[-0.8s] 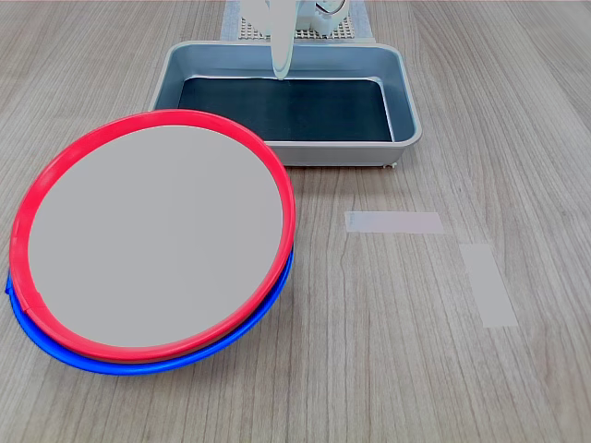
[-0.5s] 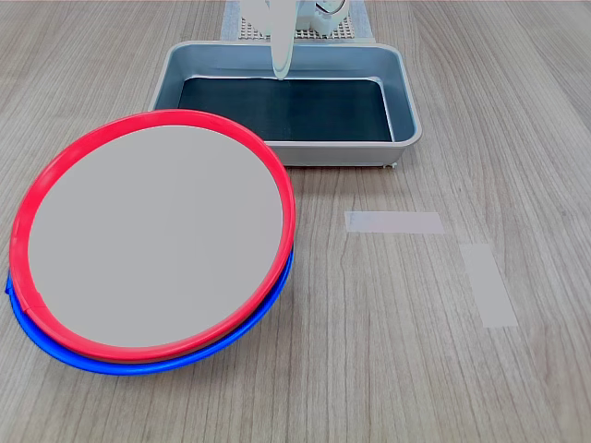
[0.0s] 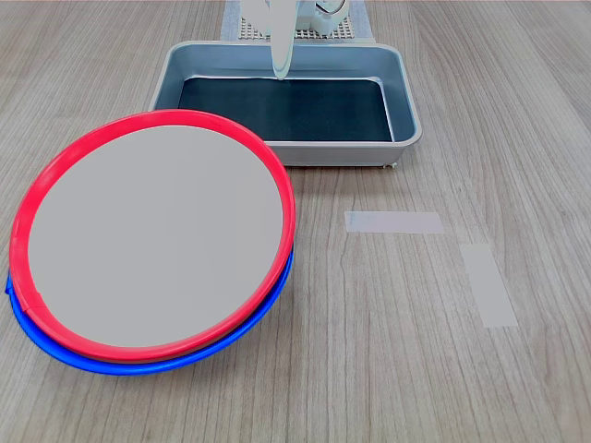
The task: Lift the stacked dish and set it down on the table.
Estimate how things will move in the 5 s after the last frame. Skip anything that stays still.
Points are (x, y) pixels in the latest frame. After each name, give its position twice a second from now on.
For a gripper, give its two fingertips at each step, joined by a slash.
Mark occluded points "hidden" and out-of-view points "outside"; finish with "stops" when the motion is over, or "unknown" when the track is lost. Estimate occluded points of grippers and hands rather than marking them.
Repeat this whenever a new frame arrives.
red-rimmed white dish: (152, 235) (152, 235) (152, 235) (152, 235) (152, 236) (151, 237) (145, 235) (206, 204) (368, 180) (447, 234) (452, 260)
white robot gripper: (279, 72)/(281, 78) (280, 72)/(282, 78) (250, 57)/(254, 65) (221, 42)/(227, 52) (191, 98)/(205, 97) (168, 146)/(185, 137) (168, 150)/(179, 145) (213, 115)/(220, 111) (330, 90)/(326, 86) (392, 147)/(381, 141) (388, 182)/(375, 176)

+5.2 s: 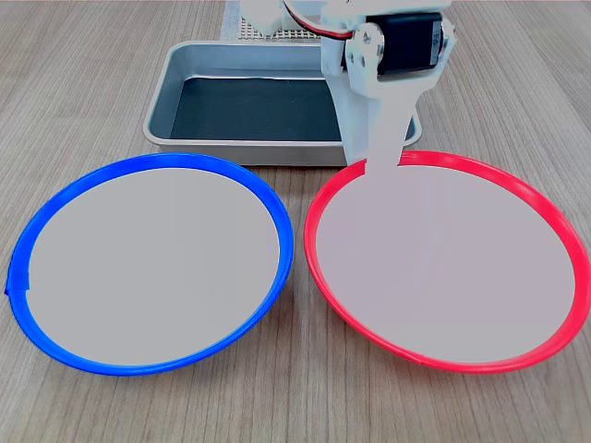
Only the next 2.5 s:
white robot gripper: (379, 189)/(365, 183) (332, 120)/(325, 122) (285, 52)/(286, 61) (272, 47)/(275, 57) (268, 59)/(271, 67) (264, 70)/(268, 78)

